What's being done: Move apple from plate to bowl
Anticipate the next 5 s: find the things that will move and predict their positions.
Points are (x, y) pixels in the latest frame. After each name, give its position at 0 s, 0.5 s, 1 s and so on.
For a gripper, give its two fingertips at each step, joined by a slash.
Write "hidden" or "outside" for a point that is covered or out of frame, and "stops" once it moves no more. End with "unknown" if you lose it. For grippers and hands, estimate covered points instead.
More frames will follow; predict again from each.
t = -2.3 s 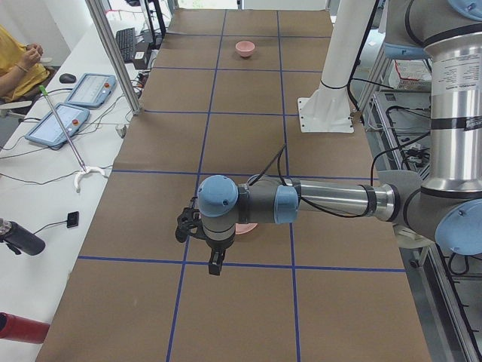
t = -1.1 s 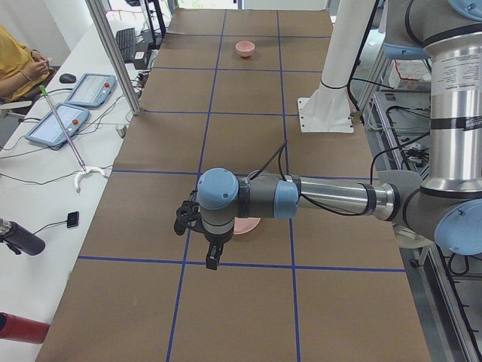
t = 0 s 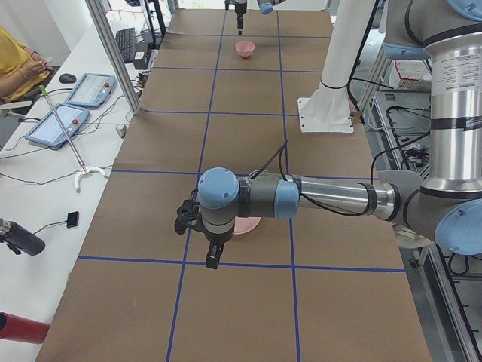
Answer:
small pink bowl: (245, 49) (244, 49) (244, 48) (238, 52) (233, 56) (233, 71) (235, 88) (237, 98) (239, 105) stops
robot's left gripper: (215, 263)/(223, 235) (218, 265)/(226, 236) (219, 266)/(227, 237) (221, 267)/(228, 238) (221, 267)/(229, 239) (222, 267)/(229, 239) (222, 267)/(229, 239) (222, 267)/(230, 239) (222, 267)/(230, 239) (222, 267)/(229, 239) (203, 255)/(214, 228)
robot's right gripper: (239, 37)/(238, 32) (242, 46)/(241, 42) (242, 47)/(242, 46) (242, 47)/(242, 46) (234, 52)/(234, 51) (229, 66)/(229, 66) (235, 83)/(235, 83) (240, 99)/(240, 99) (240, 102)/(241, 101) (238, 101)/(240, 95) (220, 77)/(223, 70)

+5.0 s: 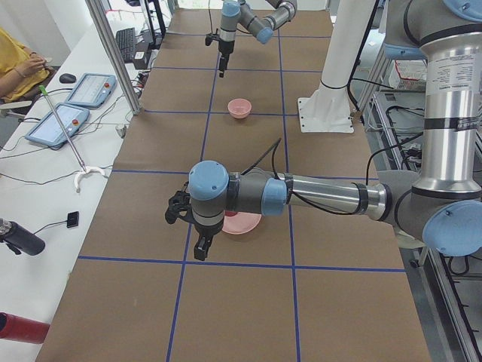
red apple: (230, 206) (230, 206) (230, 206) (230, 206) (230, 206) (230, 206) (230, 206) (230, 204) (230, 202) (230, 173) (230, 137)
robot's left gripper: (204, 255)/(215, 229) (196, 243)/(210, 219) (202, 223)/(214, 202) (211, 215)/(223, 196) (219, 208)/(230, 190) (222, 208)/(232, 191) (224, 214)/(233, 198) (225, 218)/(234, 201) (226, 214)/(235, 200) (228, 189)/(235, 175) (230, 145)/(233, 132)
robot's right gripper: (221, 79)/(224, 72) (211, 43)/(211, 36) (226, 20)/(222, 13) (242, 9)/(238, 3) stops

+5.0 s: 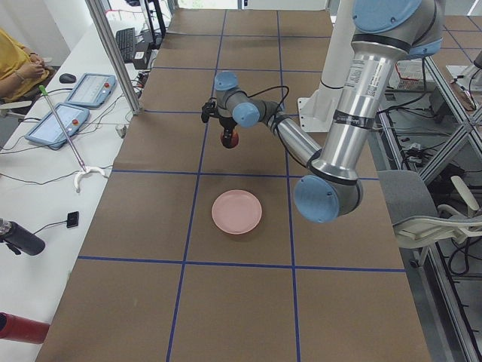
red apple: (230, 139) (234, 119) (237, 100) (239, 103) (240, 106) (240, 106) hidden hidden hidden (240, 106) (240, 106)
robot's left gripper: (229, 148)/(233, 135) (242, 113)/(242, 102) (238, 108)/(237, 98) (239, 111)/(238, 101) (242, 112)/(241, 101) (242, 110)/(241, 98) (238, 117)/(239, 104) (226, 142)/(230, 127) (223, 186)/(229, 168) (227, 239)/(237, 215) (221, 264)/(229, 237)

